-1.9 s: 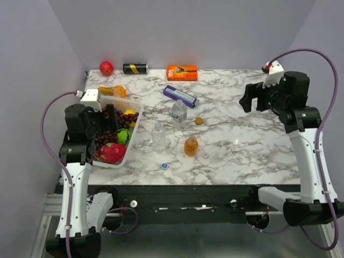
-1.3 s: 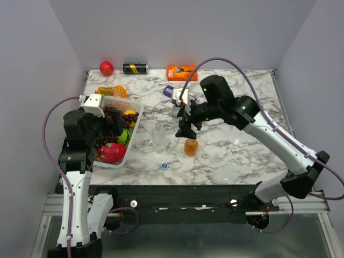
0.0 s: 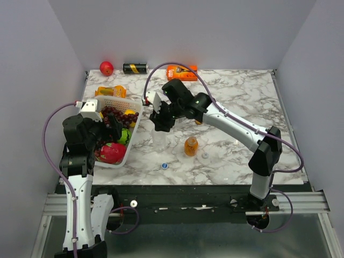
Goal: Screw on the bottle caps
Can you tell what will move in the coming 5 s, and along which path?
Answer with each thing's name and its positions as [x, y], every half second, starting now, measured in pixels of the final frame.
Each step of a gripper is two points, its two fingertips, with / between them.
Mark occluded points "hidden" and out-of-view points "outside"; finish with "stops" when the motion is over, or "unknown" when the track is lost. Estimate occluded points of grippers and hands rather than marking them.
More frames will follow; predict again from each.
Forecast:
clear unlabeled plastic bottle: [159, 137] [160, 137] [154, 123] [154, 126] [153, 127] [125, 112] [105, 106] [93, 103] [95, 104] [97, 105] [111, 104]
robot's left gripper: [103, 123]/[122, 123] [121, 126]/[137, 130] [144, 131]/[155, 144] [151, 128]/[160, 142] [154, 132]/[160, 143] [129, 124]/[140, 130] [98, 110]/[112, 109] [99, 114]/[113, 113] [101, 116]/[114, 115] [102, 117]/[116, 117] [110, 116]/[122, 118]
robot's right gripper: [155, 130]/[158, 121] [156, 126]/[157, 122] [153, 112]/[154, 107] [153, 117]/[154, 112] [151, 117]/[152, 113] [176, 132]/[177, 113] [170, 163]/[164, 152] [166, 168]/[160, 161] [168, 171]/[162, 163] [167, 171]/[162, 165] [168, 169]/[165, 165]

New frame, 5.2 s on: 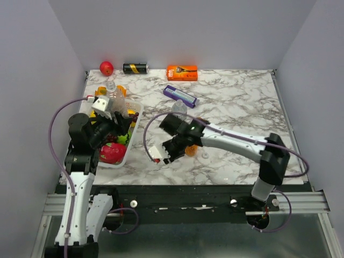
clear unlabeled plastic bottle: [117, 103] [160, 138] [168, 150] [168, 149] [168, 149] [166, 146] [162, 141] [161, 137] [161, 137] [163, 137] [165, 136]
robot's left gripper: [122, 113]/[133, 117] [164, 143]/[169, 154] [171, 147]/[174, 160] [170, 146]/[174, 159] [170, 146]/[173, 159] [167, 144]/[171, 156] [162, 140]/[169, 151] [157, 136]/[166, 145] [159, 137]/[168, 146] [162, 135]/[170, 143] [165, 138]/[173, 147]
robot's right gripper: [170, 158]/[167, 153] [195, 139]/[194, 131] [181, 138]/[179, 131] [183, 146]/[179, 140] [180, 148]/[176, 142] [177, 146]/[173, 139] [169, 137]/[167, 130] [162, 129]/[162, 123] [162, 127]/[163, 120] [162, 131]/[164, 118] [187, 136]/[189, 113]

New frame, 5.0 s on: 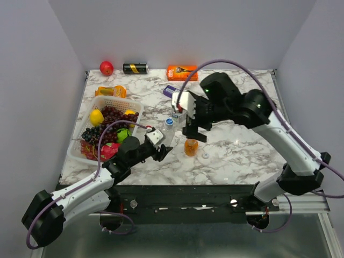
clear unlabeled plastic bottle: [165, 136] [170, 147] [171, 146] [171, 146] [171, 146] [169, 143] [163, 134] [157, 125] [161, 129] [169, 138] [172, 142]
blue bottle cap: [169, 122] [183, 140] [185, 142] [185, 142] [185, 142] hidden hidden hidden hidden [180, 124] hidden
robot's left gripper: [165, 138]/[173, 147] [170, 146]/[174, 158] [171, 146]/[174, 159] [171, 146]/[174, 159] [171, 146]/[174, 159] [169, 144]/[173, 156] [154, 133]/[162, 142] [145, 133]/[155, 139] [152, 135]/[161, 142] [170, 141]/[173, 153] [170, 144]/[173, 156]
robot's right gripper: [187, 136]/[189, 113] [190, 139]/[180, 123] [192, 146]/[181, 135] [190, 146]/[180, 138] [187, 146]/[180, 140] [183, 142]/[178, 137] [170, 129]/[168, 122] [162, 122]/[164, 117] [169, 121]/[172, 108] [194, 145]/[185, 129] [189, 143]/[183, 135]

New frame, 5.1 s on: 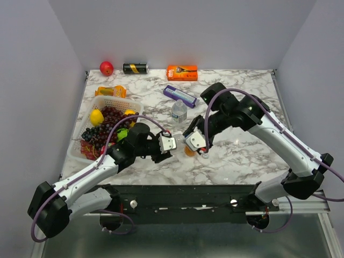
clear unlabeled plastic bottle: [172, 143] [166, 132] [159, 118] [163, 129] [168, 138] [168, 139] [161, 124] [159, 123] [164, 135] [165, 145] [165, 145]
blue bottle cap: hidden hidden hidden [177, 119] [186, 133] hidden hidden hidden [184, 133] [186, 144] [187, 144]
robot's left gripper: [170, 143]/[173, 156] [169, 138]/[173, 150] [140, 120]/[150, 127] [151, 128]/[158, 139] [165, 139]/[167, 152] [166, 140]/[167, 153] [145, 117]/[153, 127] [132, 105]/[138, 112] [156, 132]/[158, 145] [160, 142]/[161, 154] [161, 141]/[162, 154]
robot's right gripper: [189, 142]/[183, 135] [185, 137]/[181, 131] [166, 114]/[168, 111] [187, 123]/[186, 107] [192, 144]/[185, 131] [187, 140]/[182, 133] [167, 112]/[168, 106] [168, 112]/[170, 111] [191, 135]/[187, 119] [191, 145]/[183, 133] [189, 147]/[183, 140]

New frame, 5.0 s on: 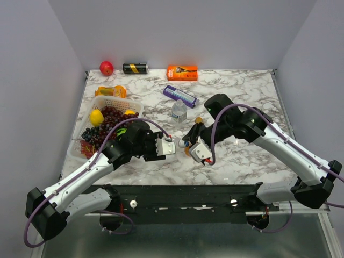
clear unlabeled plastic bottle: [165, 145] [165, 144] [163, 140] [158, 126] [151, 111] [151, 110] [156, 109] [161, 108] [164, 106] [163, 105] [188, 96]
blue bottle cap: [187, 144] [186, 143] [183, 137] [174, 119] [167, 103] hidden hidden hidden hidden hidden hidden
robot's left gripper: [161, 141]/[162, 154] [161, 141]/[162, 154] [161, 142]/[163, 154] [146, 120]/[154, 130] [131, 110]/[140, 117] [131, 108]/[136, 114] [141, 116]/[151, 125] [151, 118]/[162, 126] [154, 117]/[164, 125] [154, 115]/[164, 122] [152, 115]/[168, 127]
robot's right gripper: [189, 147]/[183, 140] [186, 145]/[182, 140] [184, 144]/[180, 139] [169, 120]/[169, 114] [164, 104]/[166, 102] [171, 105]/[171, 105] [181, 101]/[184, 90] [170, 94]/[176, 88] [164, 89]/[169, 84] [165, 88]/[170, 85] [184, 73]/[187, 70]

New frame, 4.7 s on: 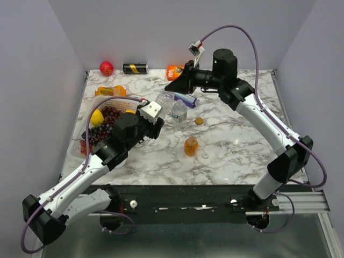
clear unlabeled plastic bottle: [163, 104] [204, 90] [235, 91] [233, 101] [231, 103] [232, 102] [233, 100] [234, 97] stops
small orange bottle: [191, 146] [191, 146] [191, 146] [191, 146] [191, 146] [191, 146] [191, 146] [191, 146] [191, 146] [191, 146] [183, 138]
robot's left gripper: [154, 115]/[164, 122] [151, 117]/[167, 129] [150, 118]/[166, 129] [148, 118]/[164, 129] [148, 118]/[164, 129] [149, 118]/[164, 129] [149, 119]/[164, 129] [145, 121]/[161, 130] [137, 121]/[153, 129] [141, 124]/[156, 133] [162, 136]/[172, 151]
robot's right gripper: [166, 87]/[168, 86] [218, 53]/[221, 51] [236, 74]/[240, 72] [233, 87]/[237, 85] [231, 88]/[239, 84] [230, 88]/[240, 84] [238, 70]/[250, 64] [194, 135]/[197, 122] [188, 147]/[190, 135] [190, 143]/[191, 136] [182, 126]/[184, 119]

